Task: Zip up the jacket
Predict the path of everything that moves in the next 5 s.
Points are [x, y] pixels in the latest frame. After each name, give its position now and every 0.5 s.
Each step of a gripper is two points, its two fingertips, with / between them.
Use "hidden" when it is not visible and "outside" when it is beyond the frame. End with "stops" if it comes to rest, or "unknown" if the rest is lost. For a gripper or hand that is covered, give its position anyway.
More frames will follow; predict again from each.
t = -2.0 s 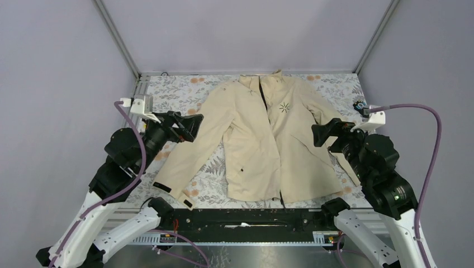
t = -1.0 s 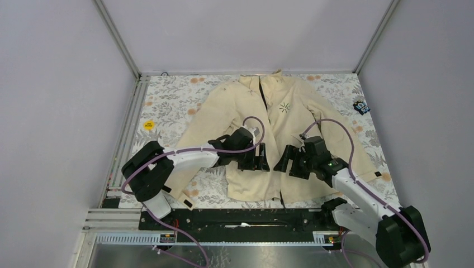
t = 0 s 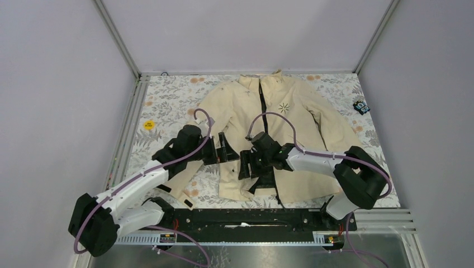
robot's left gripper: [224, 159]/[239, 157] [249, 173]/[261, 171] [261, 167]/[276, 167] [254, 170]/[254, 170] [257, 165]/[257, 165] [251, 167]/[255, 166] [223, 162]/[239, 161] [220, 164]/[220, 164] [198, 160]/[214, 155] [220, 164]/[232, 158] [232, 183]/[247, 180]
robot's right gripper: [239, 178]/[251, 176] [264, 174]/[282, 171] [281, 171]/[291, 173] [263, 179]/[274, 181] [251, 177]/[257, 181] [258, 180]/[258, 180] [269, 185]/[269, 185] [270, 186]/[270, 186] [262, 185]/[262, 185] [248, 185]/[249, 185] [254, 189]/[264, 189]

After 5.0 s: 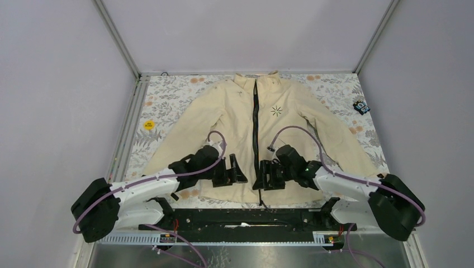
robot's left gripper: [232, 183]/[247, 179] [243, 183]/[260, 184] [244, 165]/[260, 165] [223, 162]/[241, 159] [231, 164]/[248, 161] [257, 168]/[270, 164] [271, 163]/[272, 162] [274, 160]/[274, 160] [252, 163]/[264, 162] [246, 195]/[254, 196] [253, 191]/[260, 192]
robot's right gripper: [253, 188]/[264, 188] [266, 205]/[273, 205] [265, 185]/[279, 185] [261, 171]/[266, 171] [269, 168]/[269, 168] [267, 170]/[267, 170] [266, 173]/[267, 173] [261, 177]/[270, 176] [266, 169]/[266, 169] [264, 165]/[264, 165] [264, 164]/[264, 164]

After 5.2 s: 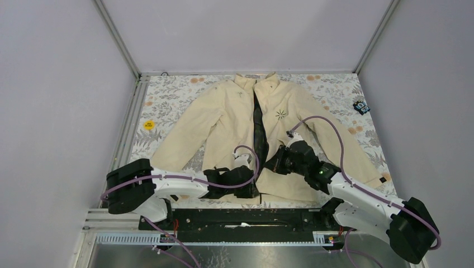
robot's left gripper: [254, 193]/[258, 193] [256, 195]/[257, 195] [252, 201]/[253, 201] [257, 201]/[257, 201] [267, 204]/[269, 204] [258, 202]/[272, 207] [262, 181]/[271, 183] [274, 184]/[277, 184] stops
robot's right gripper: [265, 164]/[265, 164] [266, 164]/[266, 164] [265, 162]/[265, 162] [266, 159]/[266, 159] [270, 162]/[270, 162] [274, 166]/[274, 166] [274, 167]/[274, 167] [273, 168]/[273, 168] [274, 170]/[284, 170] [273, 184]/[282, 185] [270, 187]/[276, 188]

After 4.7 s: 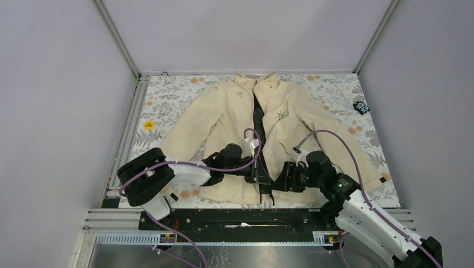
robot's left gripper: [274, 182]/[274, 182] [276, 181]/[276, 181] [276, 180]/[276, 180] [275, 181]/[276, 181] [271, 179]/[277, 178] [274, 178]/[276, 177] [275, 175]/[275, 175] [274, 177]/[274, 177] [274, 177]/[274, 177] [265, 176]/[274, 175] [251, 191]/[263, 194]

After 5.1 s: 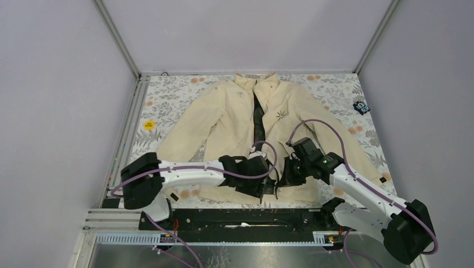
robot's left gripper: [249, 191]/[261, 195] [247, 187]/[261, 191] [241, 195]/[255, 194] [245, 192]/[262, 189] [246, 193]/[255, 191] [248, 186]/[251, 186] [243, 173]/[243, 173] [247, 162]/[247, 162] [251, 161]/[251, 161] stops
robot's right gripper: [280, 185]/[280, 185] [280, 184]/[280, 184] [280, 183]/[280, 183] [279, 183]/[279, 183] [279, 183]/[279, 183] [275, 183]/[275, 183] [259, 185]/[259, 185] stops

